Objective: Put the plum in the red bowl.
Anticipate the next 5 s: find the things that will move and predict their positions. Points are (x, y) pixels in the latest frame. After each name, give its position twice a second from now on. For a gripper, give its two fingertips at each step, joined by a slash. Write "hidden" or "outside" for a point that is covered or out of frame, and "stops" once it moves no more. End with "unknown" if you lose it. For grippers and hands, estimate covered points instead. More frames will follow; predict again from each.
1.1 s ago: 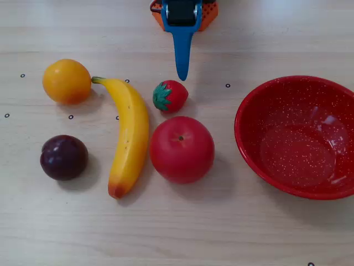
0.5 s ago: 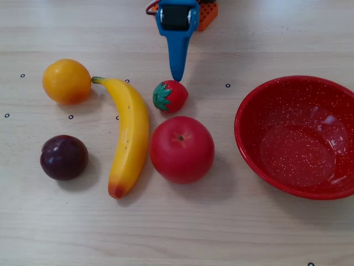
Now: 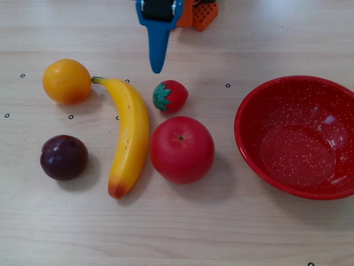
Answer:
dark purple plum: (64, 157) (64, 157) (64, 157) (64, 157) (64, 157) (64, 155) (65, 154) (69, 147) (50, 119) (123, 64) (269, 29)
blue robot gripper: (157, 73)/(159, 65) (99, 102)/(118, 77) (49, 136)/(81, 94) (37, 176)/(66, 126) (47, 181)/(70, 130) (52, 180)/(71, 132) (56, 180)/(71, 134) (63, 172)/(72, 130) (34, 142)/(56, 103) (121, 85)/(126, 61) (291, 42)/(243, 23)

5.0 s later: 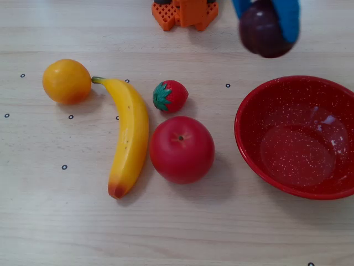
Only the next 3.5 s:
dark purple plum: (269, 29) (311, 80) (311, 143) (317, 162) (330, 152) (329, 141) (328, 154) (329, 163)
blue robot gripper: (291, 42)/(243, 23) (340, 84)/(287, 62) (326, 113)/(290, 93) (267, 79)/(257, 71) (193, 31)/(191, 25) (165, 26)/(167, 20) (173, 52)/(174, 46) (177, 79)/(178, 71)

